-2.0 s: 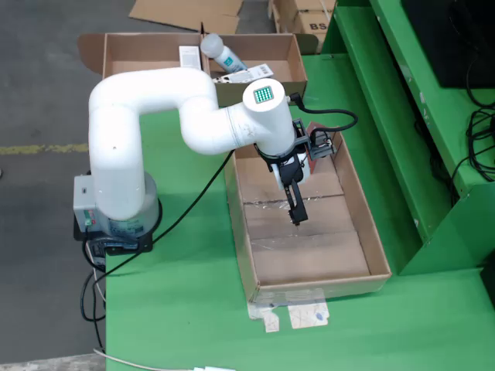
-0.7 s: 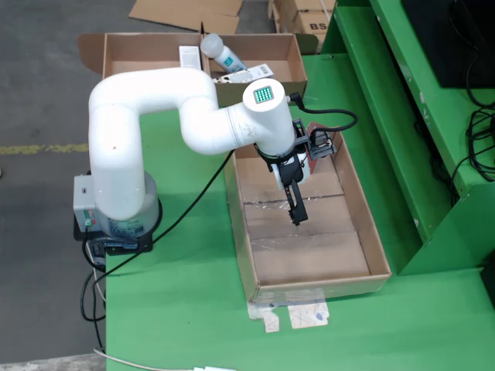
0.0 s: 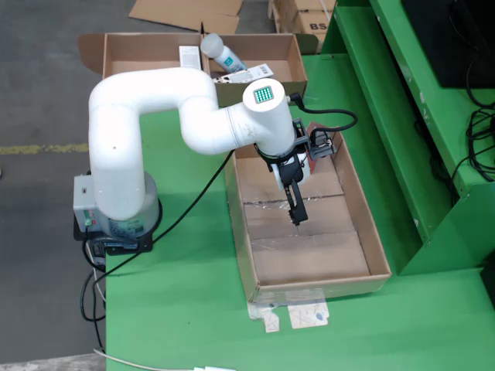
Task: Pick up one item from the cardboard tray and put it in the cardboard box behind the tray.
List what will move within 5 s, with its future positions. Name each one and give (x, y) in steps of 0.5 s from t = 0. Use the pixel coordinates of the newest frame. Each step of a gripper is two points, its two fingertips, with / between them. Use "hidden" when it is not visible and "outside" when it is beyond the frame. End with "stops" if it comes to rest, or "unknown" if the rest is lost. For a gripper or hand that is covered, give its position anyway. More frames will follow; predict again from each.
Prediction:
black two-finger gripper: (297, 224)/(273, 155) (297, 224)/(273, 155) (297, 224)/(273, 155) (297, 224)/(273, 155) (297, 224)/(273, 155) (298, 224)/(274, 155) (300, 224)/(276, 155) (301, 223)/(278, 155) (306, 220)/(282, 151) (311, 215)/(286, 146) (313, 212)/(288, 144)

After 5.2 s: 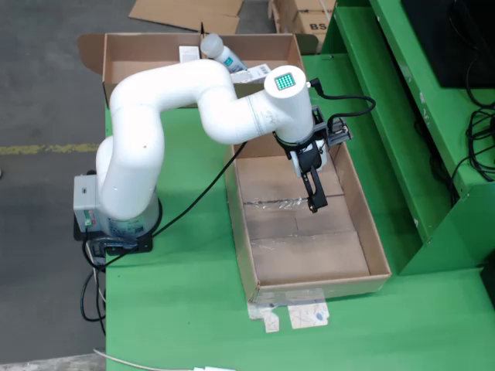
black two-finger gripper: (314, 211)/(288, 144) (312, 211)/(288, 143) (310, 200)/(283, 136) (313, 184)/(284, 128) (314, 173)/(283, 122) (315, 163)/(281, 117) (321, 155)/(284, 114) (346, 152)/(307, 114) (371, 124)/(324, 92) (380, 116)/(328, 89) (376, 116)/(322, 91)

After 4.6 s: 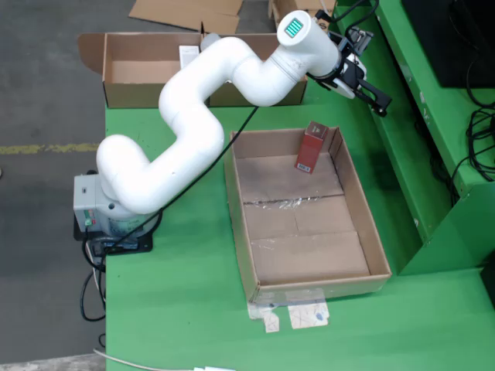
black two-finger gripper: (381, 115)/(329, 89) (375, 116)/(321, 91) (366, 115)/(310, 91) (350, 108)/(292, 84) (332, 116)/(272, 90) (335, 124)/(277, 97) (343, 126)/(287, 100) (349, 125)/(294, 100) (344, 131)/(290, 105) (333, 141)/(279, 112) (322, 151)/(268, 119)

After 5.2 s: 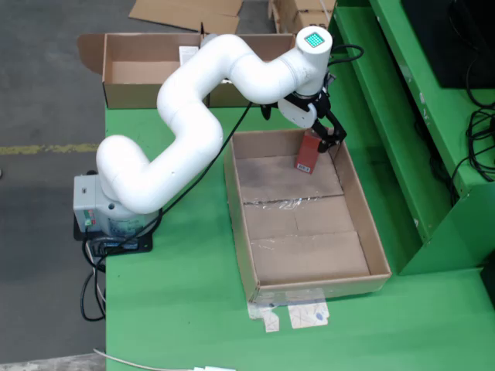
black two-finger gripper: (321, 151)/(267, 119) (326, 151)/(273, 121) (339, 147)/(286, 119) (350, 139)/(298, 114) (350, 145)/(298, 118) (348, 149)/(296, 122) (348, 150)/(296, 122) (348, 150)/(296, 122) (346, 150)/(298, 124) (338, 147)/(306, 130) (332, 144)/(313, 133)

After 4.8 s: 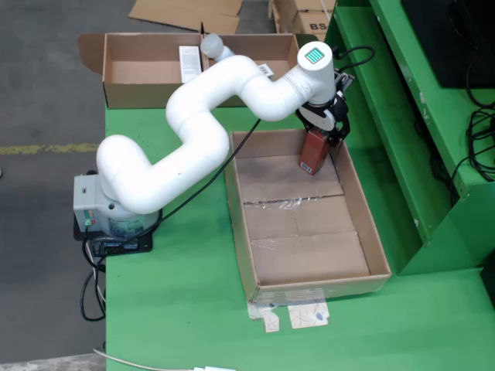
red carton: (316, 150) (317, 150) (319, 149) (323, 148) (359, 124) (371, 70) (327, 31) (298, 15) (277, 5) hidden (169, 2)
black two-finger gripper: (331, 145)/(312, 133) (332, 144)/(314, 133) (334, 144)/(315, 132) (337, 142)/(319, 131) (371, 111)/(352, 102) (379, 51)/(359, 43) (331, 10)/(311, 6) outside outside outside outside

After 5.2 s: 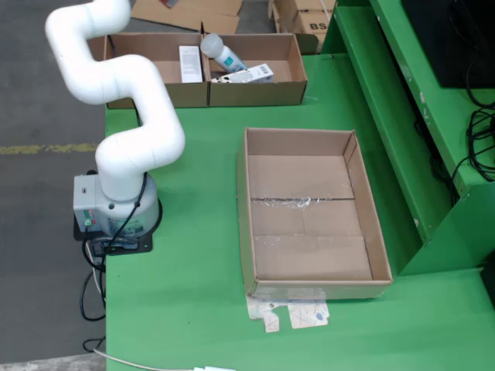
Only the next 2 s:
red carton: (169, 2) (111, 3) (115, 2) hidden hidden

